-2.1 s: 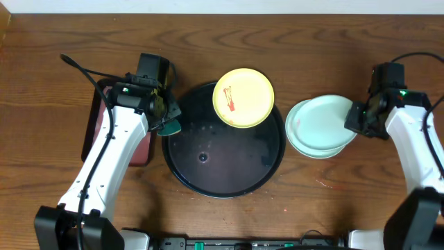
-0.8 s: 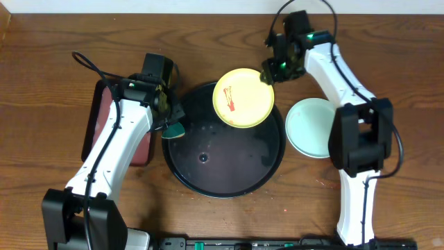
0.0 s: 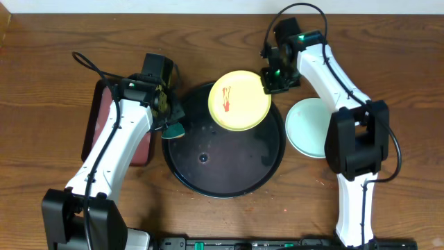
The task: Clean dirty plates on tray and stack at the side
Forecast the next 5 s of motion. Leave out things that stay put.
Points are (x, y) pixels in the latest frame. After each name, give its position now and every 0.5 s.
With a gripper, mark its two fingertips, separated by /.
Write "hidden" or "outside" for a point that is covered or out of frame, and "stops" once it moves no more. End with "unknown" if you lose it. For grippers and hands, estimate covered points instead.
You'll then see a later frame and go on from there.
yellow plate: (239, 101) (220, 136) stops
green and yellow sponge: (171, 122) (171, 122) (186, 123) (208, 132) (215, 133) (205, 123) (209, 128) (211, 134) (210, 142) (209, 137) (207, 136)
robot's left gripper: (167, 118)/(169, 117) (167, 118)/(169, 117) (188, 114)/(190, 113) (205, 131)/(207, 131) (218, 125)/(220, 125) (204, 120)/(205, 121) (220, 142)/(222, 143) (204, 131)/(206, 130) (210, 146)/(212, 146) (208, 132)/(210, 132) (206, 137)/(208, 138)
robot's right gripper: (267, 92)/(267, 92) (248, 128)/(248, 128) (249, 131)/(249, 131) stops

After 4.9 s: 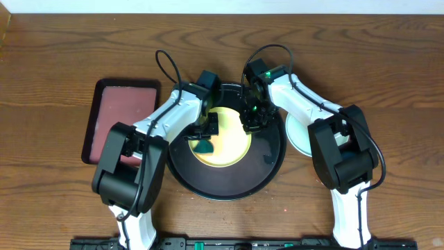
yellow plate: (220, 137) (220, 137) (220, 137) (220, 137) (220, 137) (219, 138) (219, 138) (231, 122) (243, 115) (249, 93) (252, 91)
green and yellow sponge: (205, 136) (218, 133) (204, 134) (220, 139) (204, 132) (193, 144) (191, 121) (178, 108) stops
robot's left gripper: (203, 137)/(205, 137) (218, 133)/(220, 133) (200, 135)/(202, 135) (226, 138)/(228, 138) (202, 131)/(204, 131) (189, 142)/(191, 142) (193, 122)/(195, 122) (178, 104)/(180, 103) stops
robot's right gripper: (249, 133)/(249, 133) (248, 133)/(248, 133) (248, 133)/(248, 133) (248, 133)/(248, 133) (248, 133)/(248, 133) (248, 133)/(248, 133) (248, 133)/(248, 133) (257, 113)/(257, 113) (274, 95)/(274, 95) (270, 94)/(270, 94) (269, 89)/(269, 89)

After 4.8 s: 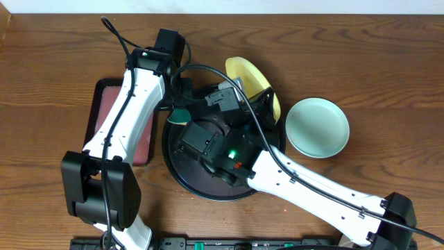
yellow plate: (253, 89) (251, 94) (250, 125) (274, 112) (318, 122) (317, 124) stops
green and yellow sponge: (178, 108) (178, 108) (178, 108) (178, 108) (176, 108) (151, 104) (126, 103) (125, 113) stops
robot's left gripper: (178, 103)/(180, 103) (178, 103)/(180, 103) (178, 103)/(180, 103) (178, 103)/(180, 103) (178, 103)/(181, 102) (162, 102)/(164, 102) (123, 98)/(125, 97) (114, 116)/(132, 112) (91, 97)/(120, 90) stops
robot's right gripper: (270, 90)/(270, 90) (272, 95)/(272, 95) (269, 113)/(269, 113) (313, 100)/(313, 100) (350, 128)/(350, 128) (340, 135)/(353, 142) (318, 105)/(349, 114) (315, 106)/(347, 115) (318, 104)/(351, 112) (334, 97)/(371, 102) (334, 100)/(372, 106)

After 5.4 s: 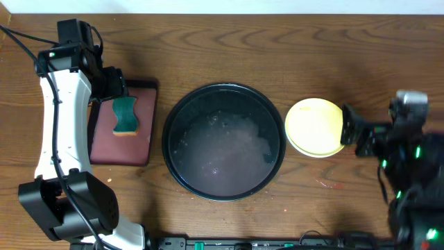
robot's left gripper: (91, 97)/(120, 90) (91, 97)/(120, 90) (91, 97)/(120, 90) (91, 97)/(120, 90) (91, 97)/(120, 90) (70, 95)/(106, 87) (74, 112)/(115, 107) (109, 132)/(143, 132) (118, 139)/(150, 140) (122, 142)/(153, 143) (123, 141)/(154, 143)
robot's right gripper: (345, 105)/(388, 105) (335, 134)/(376, 131) (326, 142)/(363, 141) stops

